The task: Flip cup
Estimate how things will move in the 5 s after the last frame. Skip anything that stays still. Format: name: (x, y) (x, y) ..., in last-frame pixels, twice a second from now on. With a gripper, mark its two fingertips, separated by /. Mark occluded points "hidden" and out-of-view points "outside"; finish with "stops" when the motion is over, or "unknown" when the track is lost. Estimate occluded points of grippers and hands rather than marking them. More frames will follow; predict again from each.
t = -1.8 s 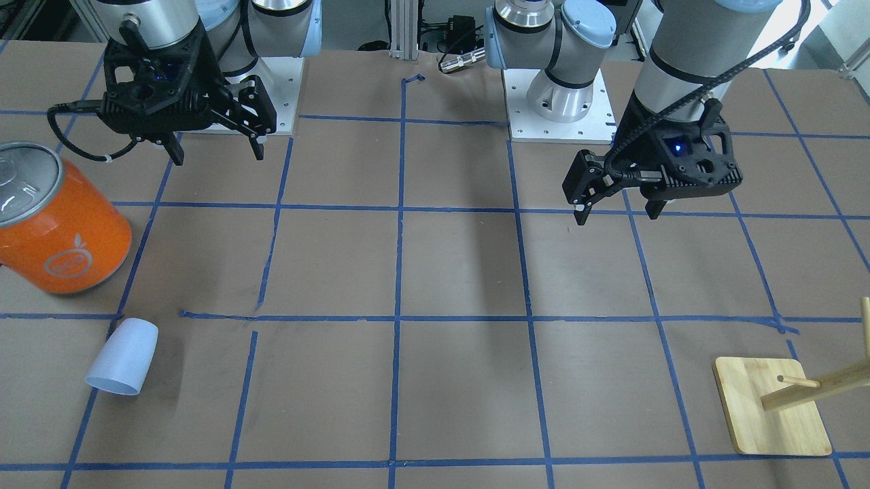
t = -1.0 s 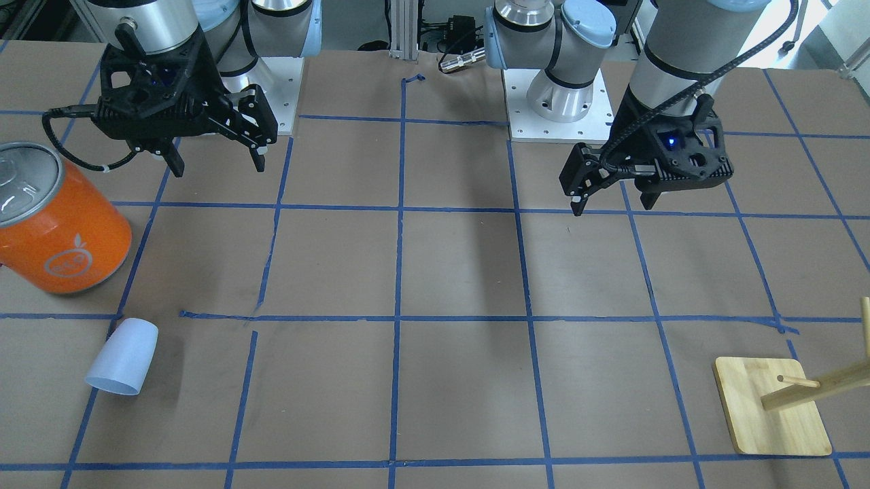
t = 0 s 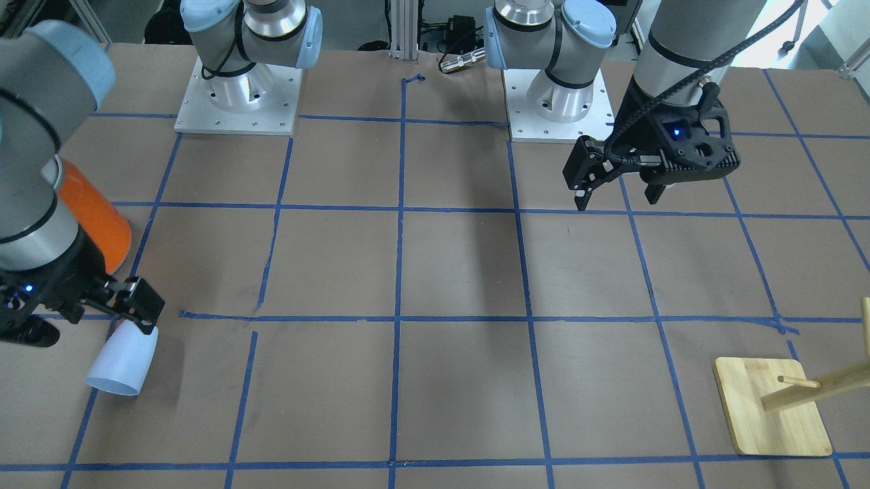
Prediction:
light blue cup: (124, 356) (124, 356) (124, 356) (124, 356) (123, 354) (122, 352) (198, 336) (291, 316) (377, 299) (392, 306) (408, 312)
robot's left gripper: (645, 200)/(580, 206) (642, 201)/(578, 207) (642, 201)/(578, 207) (643, 202)/(579, 208) (642, 203)/(579, 210) (657, 203)/(593, 211) (661, 203)/(597, 212) (664, 203)/(600, 212) (673, 204)/(610, 214) stops
robot's right gripper: (134, 348)/(71, 336) (135, 382)/(77, 369) (139, 384)/(83, 372) (144, 383)/(89, 372) (149, 387)/(95, 377) (146, 381)/(98, 376) (161, 371)/(107, 376) (308, 336)/(260, 359) (426, 283)/(400, 318) (440, 285)/(433, 323) (446, 295)/(443, 333)

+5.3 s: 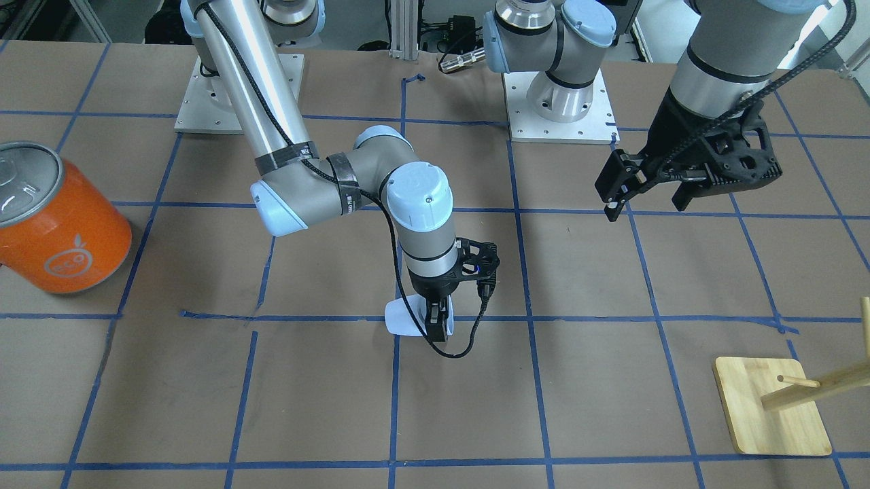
light blue cup: (417, 316) (425, 319) (433, 322) (439, 325) (439, 325) (439, 325) (439, 325) (439, 325) (464, 342) (502, 370) (555, 388)
robot's left gripper: (674, 207)/(612, 217) (674, 208)/(611, 218) (671, 209)/(609, 219) (647, 229)/(589, 238) (581, 270)/(531, 273) (521, 308)/(474, 306) (485, 337)/(443, 335) (458, 334)/(418, 332) (445, 337)/(428, 337) (483, 369)/(478, 369) (555, 396)/(551, 396)
robot's right gripper: (446, 295)/(443, 333) (452, 294)/(445, 336) (439, 293)/(426, 340) (351, 254)/(315, 304) (289, 183)/(229, 222) (258, 118)/(184, 143) (184, 109)/(99, 129) (190, 120)/(107, 140) (191, 142)/(106, 155) (209, 170)/(124, 180) (211, 185)/(125, 194)

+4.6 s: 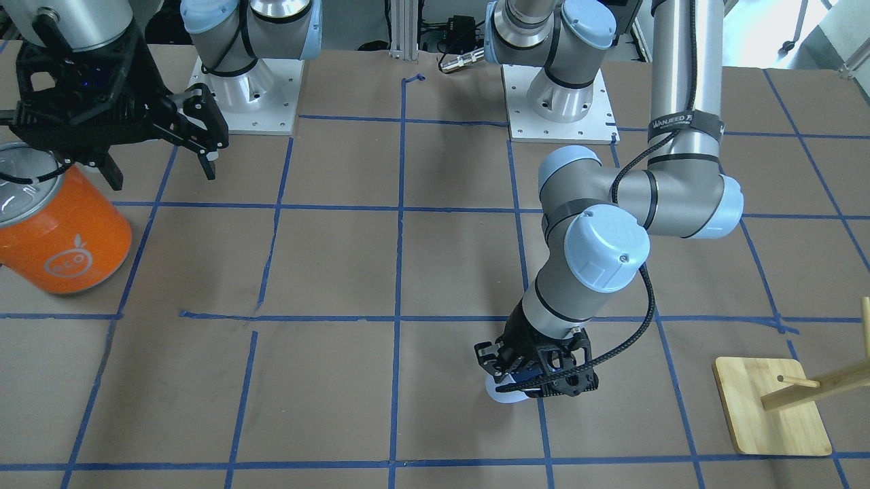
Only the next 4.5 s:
light blue cup: (513, 378) (571, 393) (612, 399) (622, 392) stops
robot's left gripper: (498, 378)/(495, 378) (582, 400)/(578, 400) (613, 407)/(610, 407) (605, 397)/(601, 397) (616, 392)/(592, 392) (646, 346)/(585, 348) (664, 247)/(597, 251) (667, 191)/(599, 195) (660, 191)/(594, 196) (641, 193)/(577, 195)

